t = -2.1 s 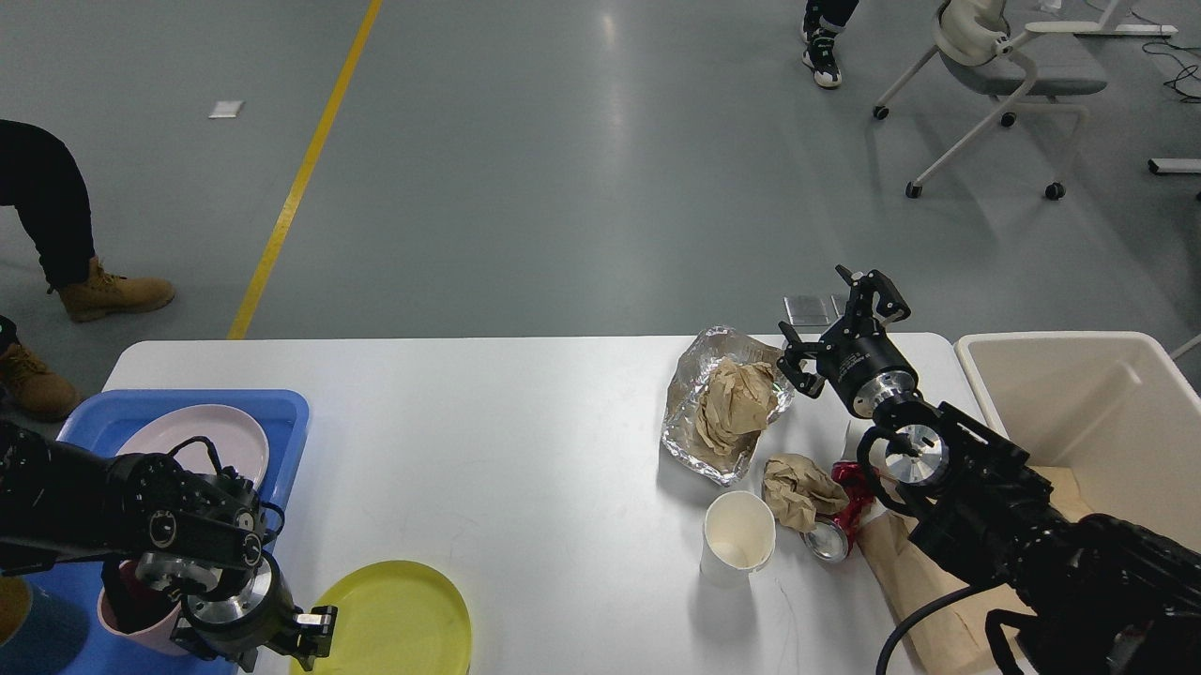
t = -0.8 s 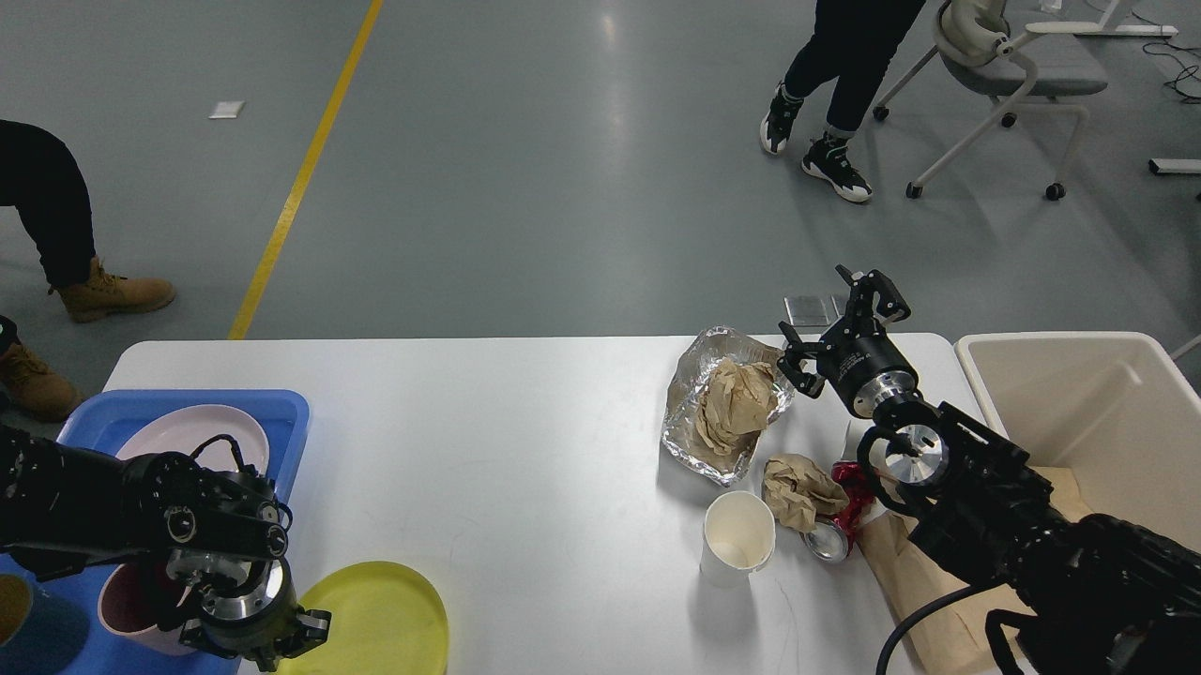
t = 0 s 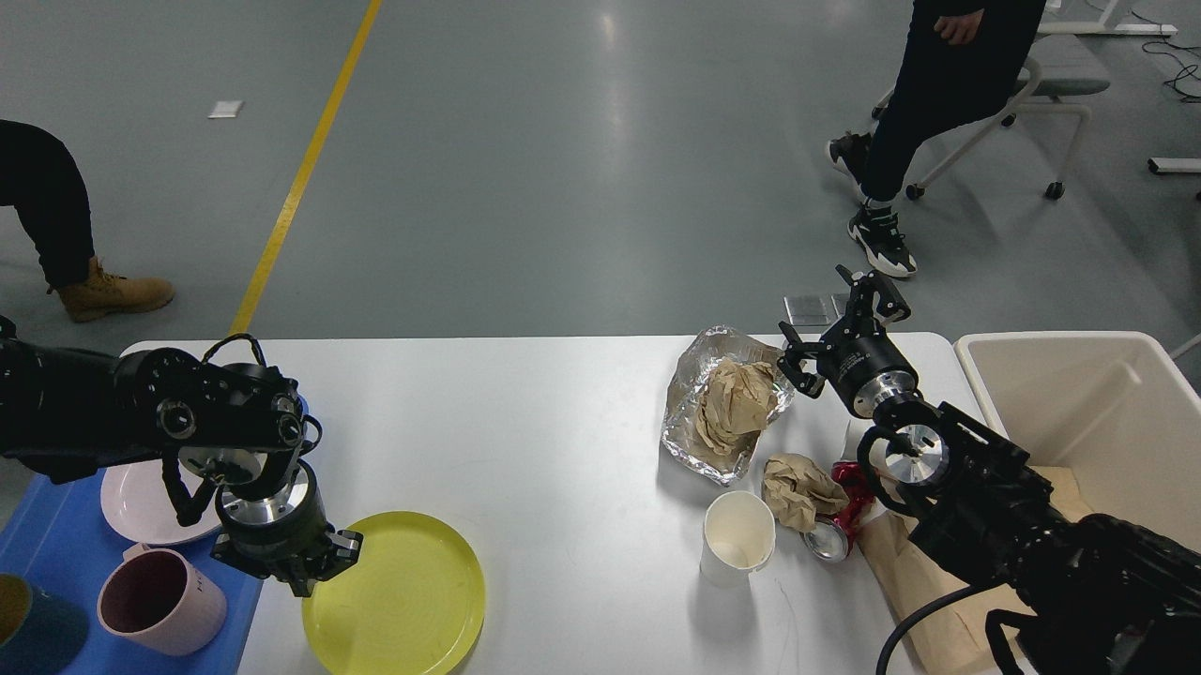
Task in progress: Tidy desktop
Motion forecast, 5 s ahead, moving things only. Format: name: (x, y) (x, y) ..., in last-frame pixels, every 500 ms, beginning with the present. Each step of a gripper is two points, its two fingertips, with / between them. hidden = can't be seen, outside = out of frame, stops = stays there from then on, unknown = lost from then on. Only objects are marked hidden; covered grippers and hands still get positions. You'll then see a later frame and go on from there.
yellow plate: (394, 596) (400, 563) (404, 538) (403, 492) (402, 454) (369, 428) (280, 384) (186, 387) (139, 423) (161, 446) (184, 453)
robot's left gripper: (302, 587)/(302, 587) (314, 540)/(314, 540) (319, 517)/(319, 517) (319, 481)/(319, 481) (308, 419)/(308, 419) (311, 421)/(311, 421) (206, 389)/(206, 389) (61, 367)/(61, 367) (25, 428)/(25, 428) (69, 453)/(69, 453) (91, 460)/(91, 460)

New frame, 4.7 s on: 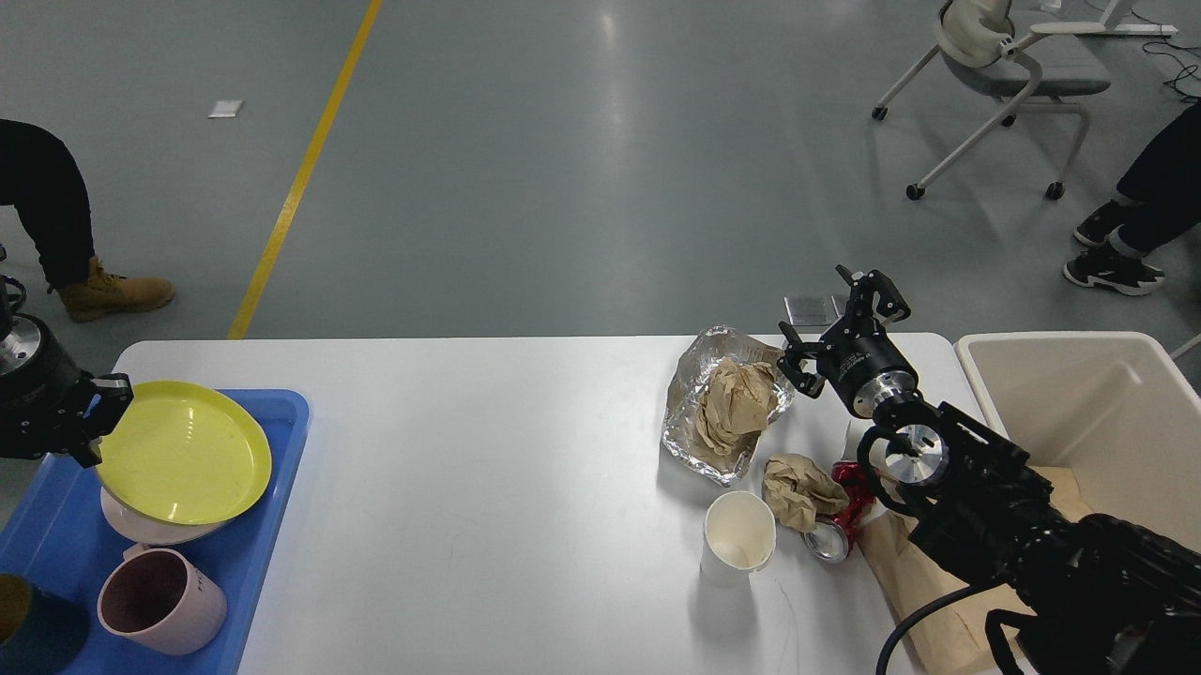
yellow plate: (182, 452) (186, 454) (189, 478) stops
robot's left gripper: (86, 458)/(86, 458) (100, 456)/(83, 462) (130, 433)/(67, 461) (139, 376)/(49, 418) (71, 285)/outside (186, 220)/(180, 298) (108, 171)/(170, 238) (138, 160)/(208, 219) (284, 226)/(345, 274) (303, 237)/(371, 275) (299, 237)/(368, 274)

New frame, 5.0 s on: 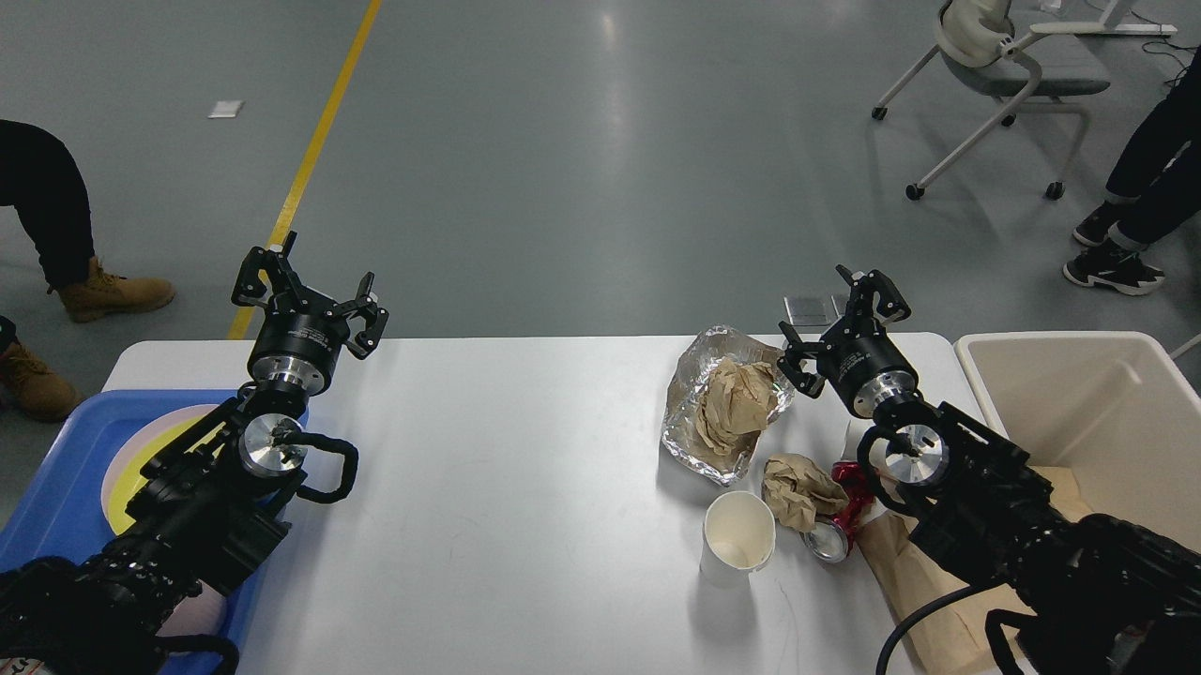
robot's right gripper: (834, 266)/(783, 318) (834, 266)/(783, 318) (834, 266)/(783, 318) (833, 266)/(783, 318) (833, 266)/(783, 318) (826, 175)/(772, 232) (814, 148)/(758, 207) (900, 66)/(835, 130) (899, 7)/(830, 78) outside outside/(1077, 35)

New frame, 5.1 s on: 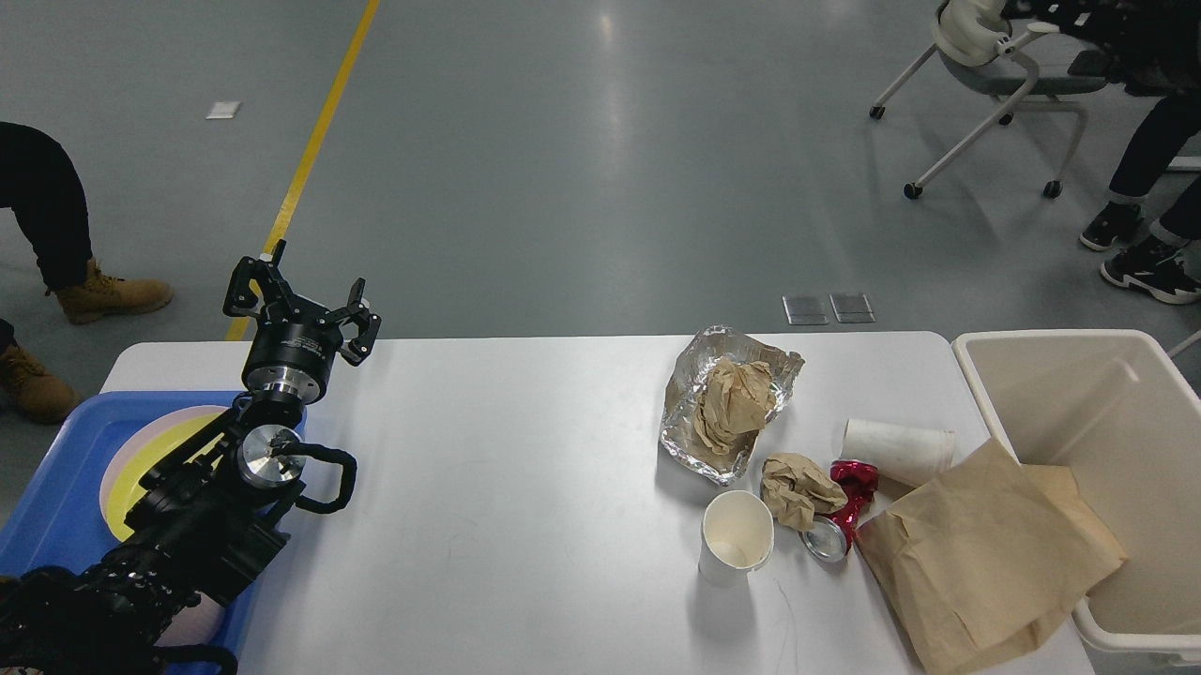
brown paper bag: (989, 557) (989, 557) (989, 557) (989, 557) (989, 557) (989, 557) (989, 557) (989, 557) (989, 557) (989, 562) (1000, 584)
robot's right gripper: (998, 15)/(1062, 64) (827, 127)/(911, 145) (694, 60)/(793, 61) (796, 169)/(901, 156) (858, 249)/(963, 231) (953, 325)/(1056, 326) (1001, 443)/(1097, 477) (946, 439)/(1027, 480) (905, 480)/(987, 512) (915, 510)/(945, 522) (950, 532)/(950, 532)

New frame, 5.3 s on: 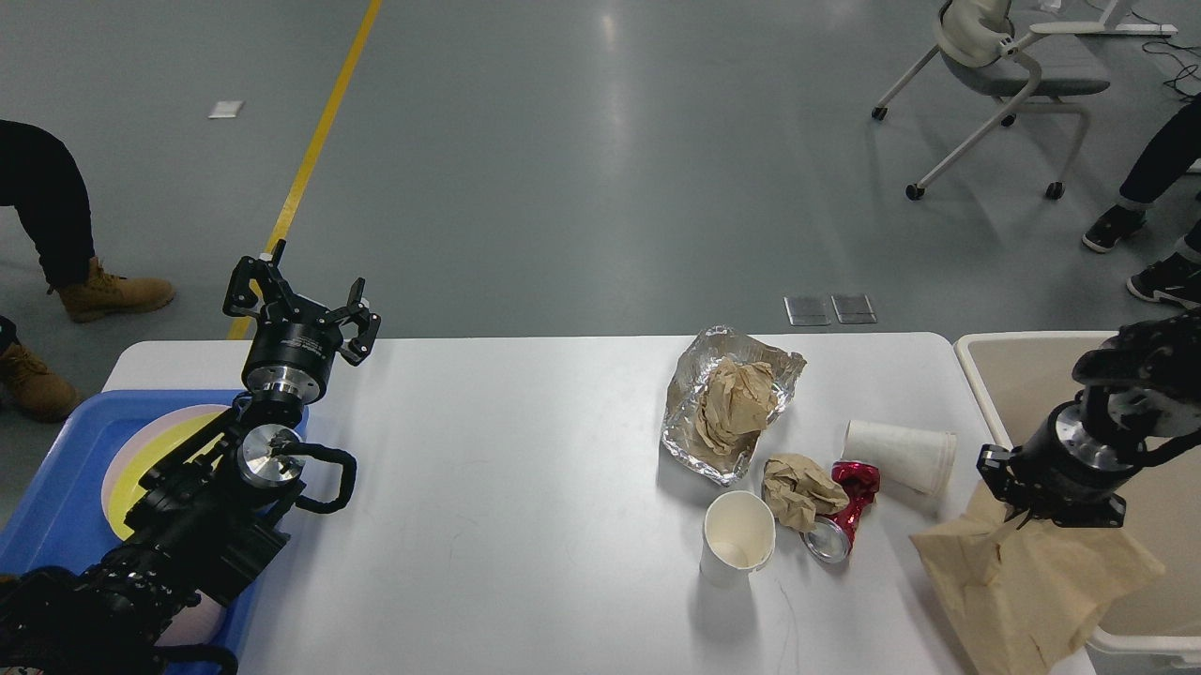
brown paper bag: (1032, 587) (1127, 468) (1062, 196) (1163, 239) hidden (1122, 536) (1113, 550) (1080, 545) stops
robot's right gripper: (1005, 521)/(1005, 521) outside (995, 99)/(995, 99) (1176, 103)/(1176, 103) outside (1123, 517)/(1123, 517) (1062, 509)/(1152, 515) (1101, 417)/(1199, 434) (901, 256)/(1005, 234) (863, 238)/(969, 213) (842, 459)/(940, 441)

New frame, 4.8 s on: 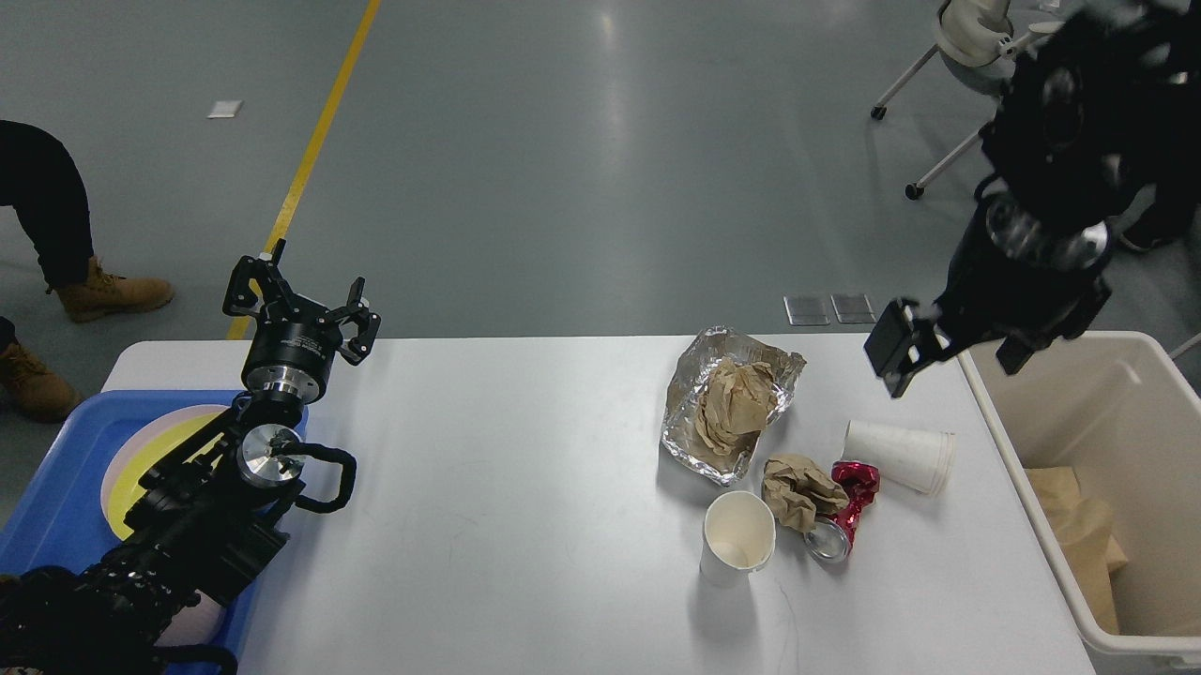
white paper cup: (738, 536) (738, 536) (738, 536) (738, 536) (740, 540) (750, 547) (842, 471) (964, 311) (1038, 163) hidden hidden
robot's right gripper: (887, 396)/(990, 374) (804, 462)/(899, 460) (786, 507)/(871, 515) (722, 540)/(804, 545) (750, 550)/(759, 551) (774, 554)/(774, 554) (843, 534)/(843, 534) (960, 298)/(960, 298) outside outside (1173, 546)/(1173, 546)

